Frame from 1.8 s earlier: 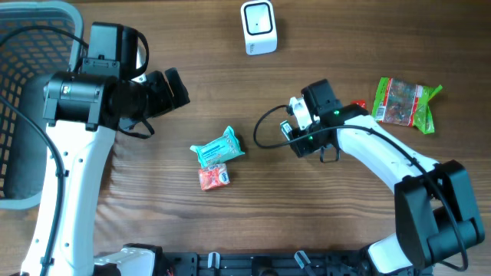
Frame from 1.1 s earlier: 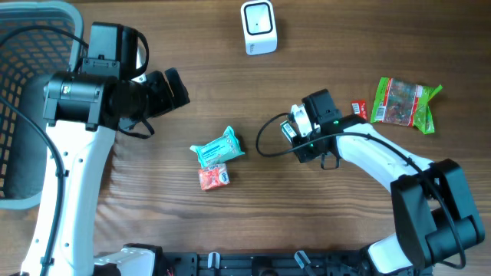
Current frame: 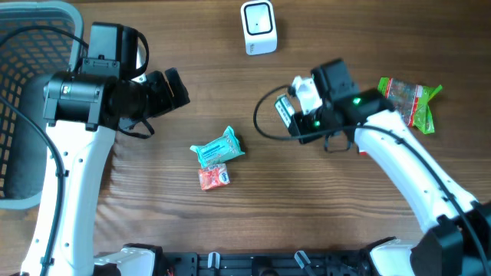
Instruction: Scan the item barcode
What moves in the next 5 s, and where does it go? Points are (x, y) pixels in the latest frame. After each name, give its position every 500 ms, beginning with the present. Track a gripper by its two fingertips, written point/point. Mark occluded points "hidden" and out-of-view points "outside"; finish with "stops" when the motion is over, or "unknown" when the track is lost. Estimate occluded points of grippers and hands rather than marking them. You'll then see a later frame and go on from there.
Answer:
green and white gum pack: (286, 113) (280, 49) (274, 70) (292, 91) (313, 99) (318, 100) (309, 103) (302, 105) stops
robot's right gripper: (291, 129)/(297, 127) (283, 69)/(291, 67) (275, 85)/(282, 84) (304, 109)/(310, 108) (312, 115)/(330, 110) (333, 89)/(342, 89) (318, 107)/(321, 107) (294, 113)/(301, 112) (294, 104)/(303, 103) (289, 98)/(298, 97) (300, 105)/(310, 105)

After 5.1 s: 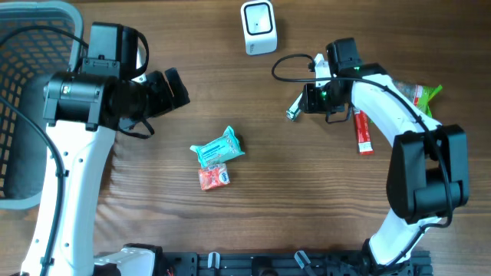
green and white gum pack: (302, 104) (300, 104) (297, 102) (294, 100) (291, 97) (290, 95) (289, 94) (289, 93) (294, 96) (301, 99) (310, 104)
robot's right gripper: (300, 106)/(310, 106) (291, 106)/(300, 106) (287, 101)/(297, 101) (280, 98)/(288, 98) (278, 98)/(287, 97) (275, 95)/(286, 94) (273, 96)/(284, 94) (301, 118)/(319, 115) (278, 86)/(304, 101) (284, 95)/(294, 101) (320, 101)/(329, 103)

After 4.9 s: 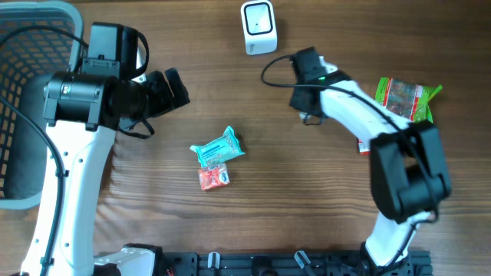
green and white gum pack: (307, 102) (323, 112) (339, 121) (338, 121) hidden (315, 129) (313, 130) (313, 126) (314, 115) (315, 107) hidden
robot's right gripper: (306, 102)/(314, 105) (336, 113)/(347, 113) (330, 118)/(348, 118) (331, 115)/(342, 115) (319, 118)/(328, 116) (300, 126)/(306, 125) (292, 126)/(315, 122) (303, 137)/(321, 135) (309, 138)/(316, 137) (308, 88)/(315, 87) (288, 21)/(295, 19)

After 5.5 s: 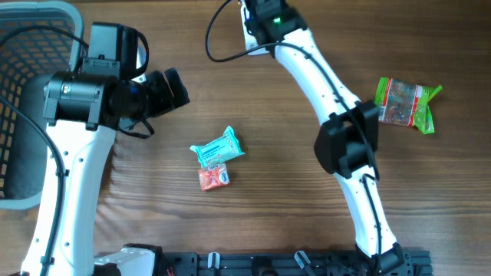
robot's right gripper: (269, 15)/(274, 10) (282, 38)/(286, 33) (381, 38)/(392, 37) (370, 119)/(379, 120) (346, 131)/(377, 135) (246, 137)/(266, 129) (207, 171)/(240, 167) (239, 163)/(259, 162) (261, 161)/(276, 158) (227, 179)/(239, 166) (240, 171)/(255, 154)

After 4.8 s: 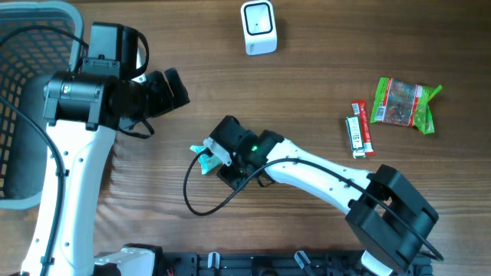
small red tissue packet: hidden (268, 153) (297, 129) (296, 126) (291, 116) (292, 116) (295, 115) stops
robot's right gripper: (226, 180)/(238, 164) (273, 153)/(293, 140) (290, 132)/(312, 123) (304, 135)/(306, 135) (302, 117)/(307, 115) (295, 123)/(300, 122) (316, 129)/(320, 129) (289, 109)/(321, 113) (286, 109)/(317, 116) (283, 113)/(309, 118) (288, 122)/(310, 122)

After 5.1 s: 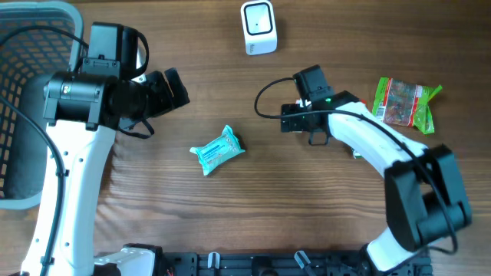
small red tissue packet: (300, 116) (301, 114) (304, 115) (303, 115) (302, 115) (302, 115) (300, 111) (297, 77) (273, 22) (258, 15) (257, 25)
robot's right gripper: (286, 121)/(316, 121) (306, 124)/(306, 124) (293, 119)/(319, 117) (288, 119)/(317, 115) (288, 124)/(315, 119) (292, 128)/(313, 126) (292, 128)/(307, 127) (285, 104)/(302, 102) (259, 42)/(271, 42) (251, 23)/(254, 26) (251, 32)/(253, 36)

